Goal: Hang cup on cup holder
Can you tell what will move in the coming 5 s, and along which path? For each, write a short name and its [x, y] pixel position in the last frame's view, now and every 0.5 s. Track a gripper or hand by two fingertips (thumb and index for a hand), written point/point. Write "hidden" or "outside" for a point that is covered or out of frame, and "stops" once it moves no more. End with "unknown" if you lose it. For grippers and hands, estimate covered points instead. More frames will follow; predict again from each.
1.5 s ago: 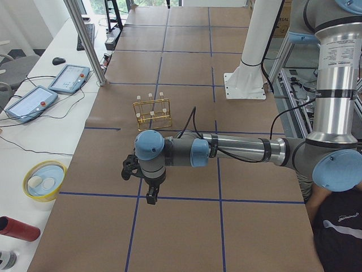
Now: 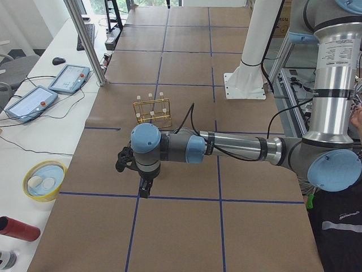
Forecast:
human hand on the right: [356, 109]/[352, 115] [352, 110]/[347, 115] [349, 112]/[342, 115] [346, 113]/[338, 116] [343, 113]/[335, 116] outside outside outside outside [328, 142]/[320, 142] [344, 137]/[337, 134]
robot's left gripper: [147, 194]/[154, 173] [140, 187]/[149, 167] [129, 169]/[137, 150] [124, 149]/[131, 133] [136, 137]/[140, 122] [153, 145]/[154, 128] [163, 154]/[163, 138] [167, 158]/[166, 143] [167, 161]/[167, 147] [159, 162]/[159, 148] [150, 166]/[148, 152]

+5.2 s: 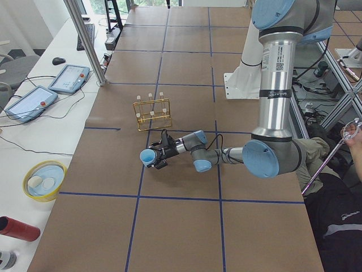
light blue cup: [148, 158] [147, 158] [146, 158] [147, 158] [147, 154] [148, 143] [148, 132] [149, 123] [150, 120] [151, 118] [156, 115]
human hand on the right: [350, 135]/[343, 130] [353, 137]/[346, 135] [354, 138]/[349, 137] [352, 138]/[352, 135] [349, 138]/[352, 134] [345, 138]/[346, 137] [340, 139]/[340, 140] [337, 139]/[335, 141] [335, 136]/[333, 139] [334, 134]/[332, 138] [334, 136]/[333, 136]
robot's left gripper: [147, 166]/[145, 152] [144, 167]/[142, 153] [145, 169]/[143, 155] [146, 169]/[144, 155] [145, 166]/[143, 156] [144, 152]/[144, 142] [146, 137]/[147, 129] [143, 130]/[145, 125] [144, 123]/[148, 123] [143, 118]/[148, 125] [147, 107]/[150, 120]

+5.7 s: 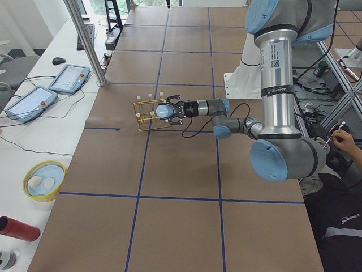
human hand on the right: [334, 138]/[333, 133] [334, 139]/[333, 134] [334, 141]/[332, 135] [332, 140]/[331, 135] [330, 140]/[330, 135] [328, 140]/[329, 135] [329, 140]/[330, 136] [335, 140]/[336, 135] [339, 139]/[341, 135] [336, 140]/[338, 136] [340, 139]/[342, 136]
robot's left gripper: [158, 105]/[159, 118] [160, 109]/[161, 121] [160, 105]/[161, 117] [159, 104]/[160, 116] [159, 104]/[159, 116] [158, 105]/[159, 116] [158, 106]/[158, 117] [158, 105]/[158, 117] [159, 102]/[159, 118] [159, 99]/[159, 115] [161, 98]/[161, 115]

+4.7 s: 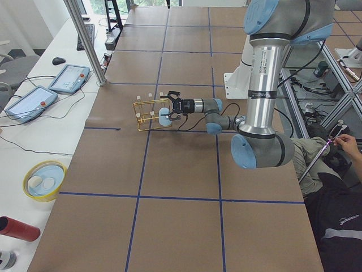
human hand on the right: [335, 140]/[337, 137] [344, 139]/[346, 135] [351, 138]/[353, 134] outside outside outside [321, 162]/[317, 167] [322, 164]/[316, 169] outside outside outside
robot's left gripper: [160, 98]/[160, 115] [162, 98]/[162, 116] [163, 97]/[163, 115] [162, 100]/[164, 113] [163, 105]/[167, 107] [166, 106]/[172, 97] [163, 101]/[171, 90] [153, 111]/[162, 100] [146, 138]/[155, 125] [148, 165]/[153, 148] [152, 189]/[156, 169]

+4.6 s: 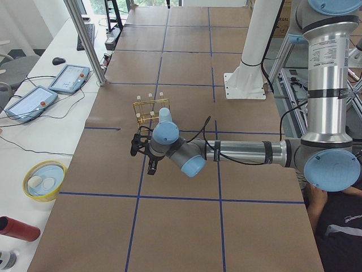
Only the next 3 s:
human hand on the left: [326, 189]/[321, 184] [327, 188]/[321, 184] [327, 188]/[321, 184] [328, 188]/[322, 185] [329, 190]/[324, 186] [328, 191]/[323, 186] [319, 187]/[314, 183]
robot's left gripper: [150, 170]/[154, 152] [151, 194]/[156, 174] [149, 213]/[156, 191] [148, 211]/[154, 189] stops

